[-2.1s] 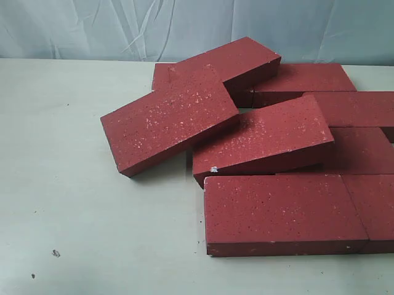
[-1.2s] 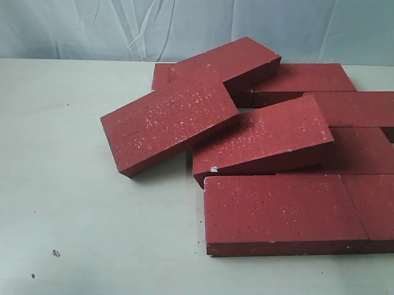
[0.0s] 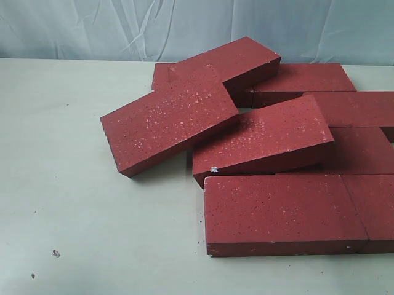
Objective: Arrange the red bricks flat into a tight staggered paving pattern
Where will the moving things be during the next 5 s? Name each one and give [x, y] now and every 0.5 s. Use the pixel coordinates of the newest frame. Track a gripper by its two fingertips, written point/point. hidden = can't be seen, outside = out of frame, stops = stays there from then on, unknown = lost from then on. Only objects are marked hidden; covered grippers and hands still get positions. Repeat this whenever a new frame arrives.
speckled red brick: [171, 122] [171, 122] [171, 122] [171, 122] [171, 122] [165, 120] [154, 118] [128, 117] [128, 117] [109, 117] [78, 116]
red brick with white chip: [262, 140] [262, 140] [262, 140] [262, 140] [262, 140] [246, 144] [220, 149] [179, 159] [179, 159] [178, 158] [174, 158]
robot's right gripper: outside outside outside outside outside [360, 119]/[360, 119] [327, 117]/[327, 117] [238, 126]/[238, 126] [217, 114]/[217, 114] [170, 116]/[170, 116] [98, 141]/[98, 141]

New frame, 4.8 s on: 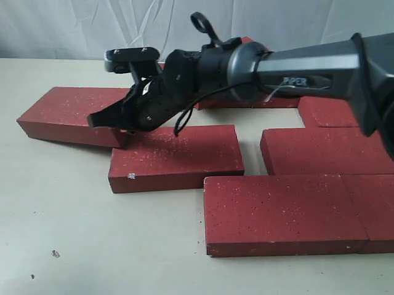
speckled red brick: [81, 116] [76, 115] [76, 114] [75, 111] [75, 108] [75, 106] stops
red brick with white chip: [177, 158] [172, 157] [172, 156] [173, 152] [174, 147] [176, 142] [178, 139] [180, 136] stops
robot's right gripper: [121, 127]/[121, 127] [89, 146]/[89, 146] [101, 154]/[101, 154] [131, 180]/[131, 180] [144, 191]/[144, 191] [150, 167]/[150, 167] [146, 167]/[146, 167] [135, 163]/[135, 163] [154, 150]/[154, 150] [228, 106]/[228, 106] [229, 106]/[229, 106]

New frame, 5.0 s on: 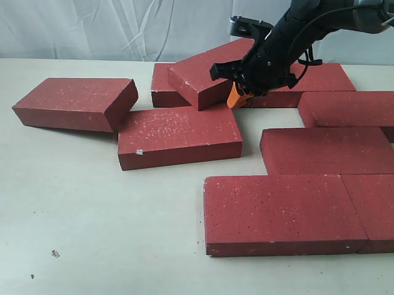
speckled red brick: [76, 104] [76, 104] [76, 104] [76, 104] [76, 104] [76, 104] [71, 106] [67, 107] stops
red brick with white chip: [180, 136] [180, 136] [180, 136] [180, 136] [180, 136] [180, 136] [179, 136] [183, 134] [193, 131] [197, 128] [198, 128]
robot's left gripper: outside outside outside [1, 104]/[1, 104] [97, 93]/[97, 93] [125, 106]/[125, 106] [106, 115]/[106, 115] [110, 140]/[110, 140] [132, 136]/[133, 136] [142, 110]/[143, 110] [142, 116]/[142, 116]
robot's right gripper: [229, 106]/[229, 106] [230, 106]/[230, 106] [231, 105]/[231, 105] [231, 105]/[231, 105] [231, 104]/[231, 104] [231, 120]/[231, 120] [231, 123]/[231, 123] [231, 123]/[231, 123] [227, 117]/[227, 117] [231, 123]/[231, 123] [201, 151]/[201, 151]

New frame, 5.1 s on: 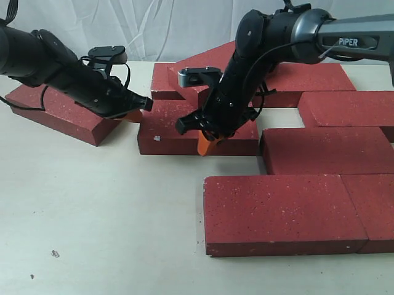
red brick with white chip: [198, 128] [200, 122] [201, 118] [201, 117] [214, 118] [227, 119] [241, 119] [253, 118] [257, 118] stops
robot's left gripper: [142, 119]/[143, 119] [146, 120]/[147, 120] [141, 117]/[141, 117] [143, 119]/[143, 119] [157, 121]/[158, 121] [170, 121]/[170, 121] [185, 124]/[185, 124] [202, 124]/[202, 124] [189, 121]/[190, 121] [162, 88]/[162, 88] [163, 65]/[163, 65]
robot's right gripper: [200, 153]/[200, 153] [197, 139]/[197, 139] [197, 132]/[197, 132] [190, 127]/[190, 127] [188, 105]/[188, 105] [194, 105]/[194, 105] [232, 95]/[232, 95] [257, 88]/[257, 88] [262, 87]/[262, 87] [301, 75]/[301, 75] [295, 40]/[295, 40]

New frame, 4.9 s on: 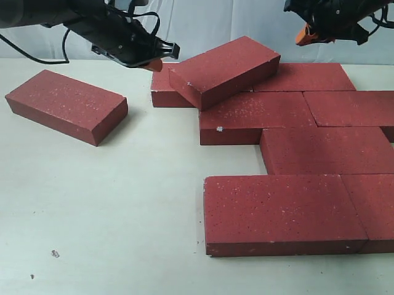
smooth red brick: [224, 73] [224, 73] [224, 73] [221, 69] [219, 62] [217, 51] [203, 56] [171, 92] [135, 124] [99, 156] [83, 170]
robot's left gripper: [163, 67]/[163, 67] [172, 85]/[172, 84] [178, 89]/[178, 89] [177, 85]/[177, 85] [176, 85]/[176, 85] [166, 74]/[166, 73] [152, 99]/[152, 99] [100, 137]/[100, 137] [20, 157]/[21, 157] [15, 158]/[15, 158] outside/[0, 165]
robot's right gripper: [298, 43]/[298, 43] [283, 30]/[283, 30] [277, 44]/[277, 44] [270, 58]/[270, 58] [266, 39]/[266, 39] [268, 26]/[268, 26] [244, 18]/[244, 18] [207, 69]/[207, 69] [164, 126]/[164, 126] [158, 159]/[158, 159] [163, 161]/[163, 161]

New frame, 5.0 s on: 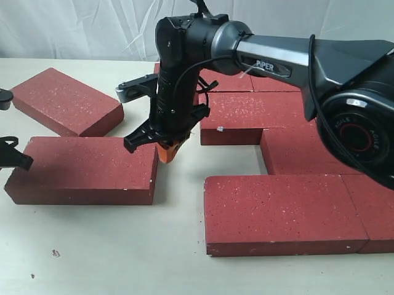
smooth red brick: [83, 170] [83, 170] [83, 170] [83, 170] [83, 170] [114, 167] [131, 167] [135, 163] stops
robot's left gripper: outside/[0, 165] [3, 159]/[4, 159] [19, 147]/[19, 148] [17, 156]/[17, 156] [14, 173]/[14, 173] [50, 166]/[50, 166] [65, 166]/[65, 166] [73, 161]/[74, 161] [48, 155]/[48, 155] [49, 156]/[49, 156] [65, 166]/[66, 166]
robot's right gripper: [163, 161]/[163, 161] [166, 121]/[166, 121] [204, 70]/[204, 70] [204, 108]/[204, 108] [204, 110]/[204, 110] [204, 111]/[204, 111] [204, 111]/[204, 111] [204, 111]/[204, 111] [202, 121]/[202, 121] [170, 197]/[170, 197] [170, 196]/[170, 196]

